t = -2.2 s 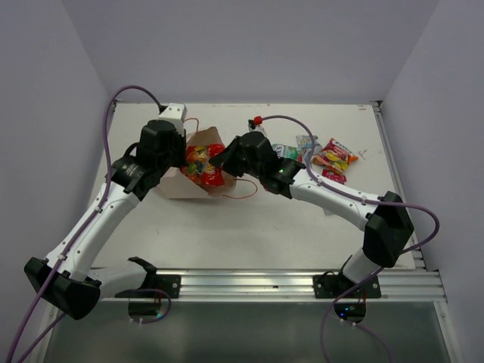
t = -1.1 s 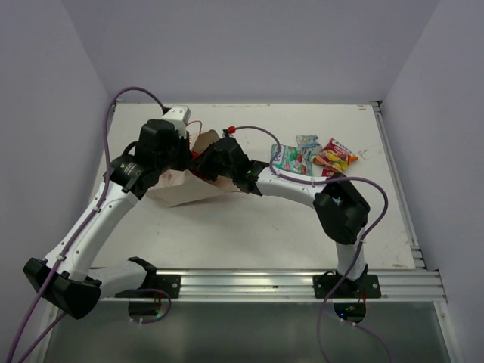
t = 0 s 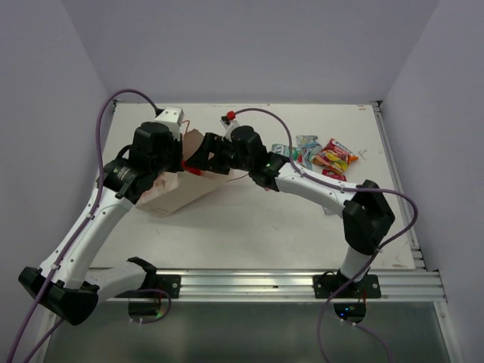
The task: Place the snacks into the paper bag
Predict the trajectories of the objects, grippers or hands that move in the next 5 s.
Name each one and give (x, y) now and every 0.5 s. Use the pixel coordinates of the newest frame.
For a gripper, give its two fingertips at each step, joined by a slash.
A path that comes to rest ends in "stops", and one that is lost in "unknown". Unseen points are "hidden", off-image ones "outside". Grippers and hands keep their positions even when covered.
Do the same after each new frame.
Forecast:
paper bag with orange handles: (182, 176) (182, 176) (189, 175) (205, 159) (214, 166) (208, 149) (205, 159) (204, 171) (202, 174) stops
large red snack bag: (184, 175) (184, 175) (190, 177) (203, 168) (216, 172) (209, 163) (208, 170) (208, 180) stops
robot's left gripper: (181, 155)/(181, 155) (181, 156)/(181, 156) (180, 155)/(180, 155) (183, 150)/(183, 150) (191, 168)/(192, 168) (177, 154)/(177, 154) (186, 166)/(186, 166) (176, 161)/(176, 161) (175, 163)/(176, 163) (173, 158)/(177, 158) (147, 148)/(178, 147)
robot's right gripper: (186, 165)/(201, 167) (219, 159)/(240, 152) (222, 166)/(235, 161) (222, 138)/(222, 138) (238, 137)/(238, 137) (237, 127)/(237, 127) (227, 145)/(227, 145) (228, 147)/(230, 147) (216, 139)/(241, 133) (277, 131)/(309, 129) (315, 153)/(344, 156)

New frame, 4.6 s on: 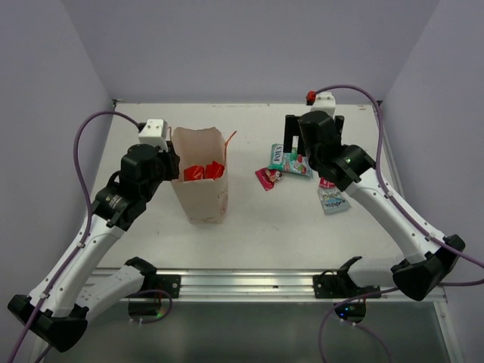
orange multicolored candy bag: hidden hidden (335, 156) (333, 154) (327, 153) (315, 143) (291, 111) (246, 96) (199, 114) (201, 135) (210, 145)
robot's left gripper: (170, 157)/(178, 157) (140, 143)/(173, 141) (113, 156)/(146, 146) (102, 161)/(134, 149) (103, 161)/(135, 149) (106, 161)/(139, 149) (108, 160)/(140, 149) (110, 159)/(143, 149) (110, 159)/(143, 148) (120, 153)/(153, 145) (147, 156)/(176, 152)
robot's right gripper: (291, 137)/(323, 137) (318, 156)/(345, 159) (318, 164)/(340, 157) (323, 171)/(337, 162) (332, 168)/(333, 167) (330, 143)/(332, 142) (308, 109)/(310, 108) (276, 93)/(277, 92) (224, 116)/(225, 114) (218, 134)/(220, 133) (221, 147)/(223, 146)

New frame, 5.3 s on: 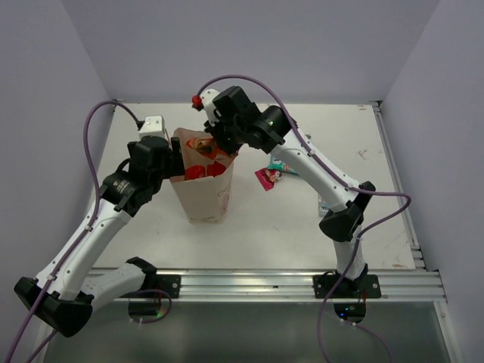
orange multicolored candy bag: (210, 148) (203, 145) (206, 155) (208, 162) stops
silver-blue snack packet: (332, 203) hidden hidden (332, 203) (332, 203) (332, 203) (332, 203) (332, 203) (328, 204) (323, 202) (313, 203)
robot's left gripper: (151, 162)/(178, 159) (146, 161)/(173, 157) (145, 161)/(173, 157) (142, 160)/(173, 157) (139, 160)/(171, 156) (128, 158)/(162, 153) (124, 166)/(156, 160) stops
robot's right gripper: (221, 145)/(222, 144) (214, 139)/(215, 138) (209, 143)/(214, 135) (204, 141)/(218, 123) (223, 121)/(252, 100) (276, 138)/(308, 129) (323, 157)/(352, 163) (328, 189)/(349, 204) (320, 190)/(341, 203) (320, 195)/(332, 200) (311, 199)/(315, 200)

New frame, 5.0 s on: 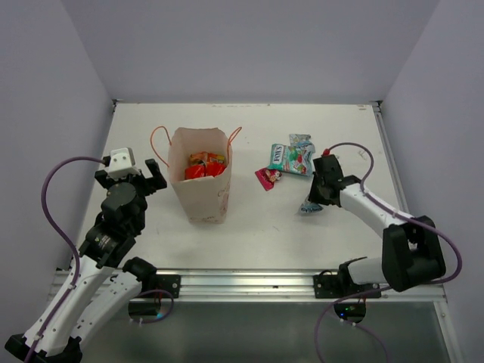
silver-blue snack packet: (312, 203) (308, 163) (288, 128) (236, 127) (198, 148) (195, 161) (193, 172) stops
robot's right gripper: (311, 199)/(315, 199) (309, 155)/(314, 155) (291, 106)/(296, 106) (225, 107)/(229, 105) (187, 134)/(190, 131) (186, 151)/(190, 149) (179, 164)/(191, 157) (181, 155)/(205, 142) (200, 147)/(225, 128) (264, 143)/(297, 138) (330, 159)/(357, 170)

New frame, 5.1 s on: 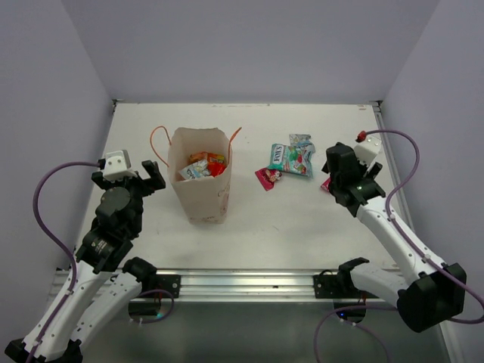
small pink snack packet: (335, 185) (335, 185) (335, 185) (333, 184) (334, 186) (337, 182) (326, 157) (286, 132) (235, 125) (197, 135) (192, 148)
robot's right gripper: (337, 163)/(361, 176) (347, 181)/(354, 187) (344, 182)/(348, 187) (340, 186)/(344, 192) (340, 188)/(344, 192) (350, 187)/(353, 190) (338, 156)/(341, 157) (299, 125)/(301, 125) (239, 112)/(242, 111) (199, 125)/(201, 123) (195, 138)/(196, 136)

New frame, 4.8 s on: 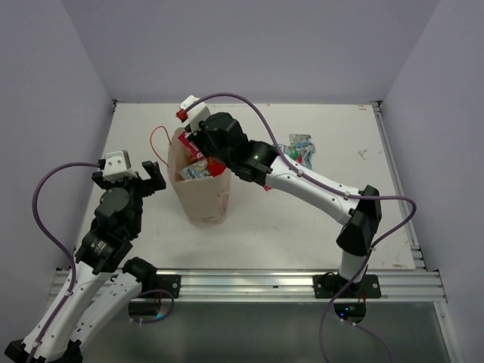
small pink snack packet: (193, 144) (189, 155) (197, 156) stops
pink packet with dark print: (268, 178) (268, 178) (268, 178) (268, 178) (268, 178) (268, 178) (268, 178) (268, 178) (268, 178) (269, 178) (275, 188)
robot's right gripper: (196, 134)/(198, 132) (191, 145)/(195, 140) (184, 151)/(201, 133) (181, 145)/(201, 120) (205, 153)/(227, 130) (251, 156)/(280, 145) (280, 161)/(304, 164) (279, 175)/(293, 180) (274, 176)/(285, 182) (275, 173)/(279, 175) (282, 183)/(282, 184)

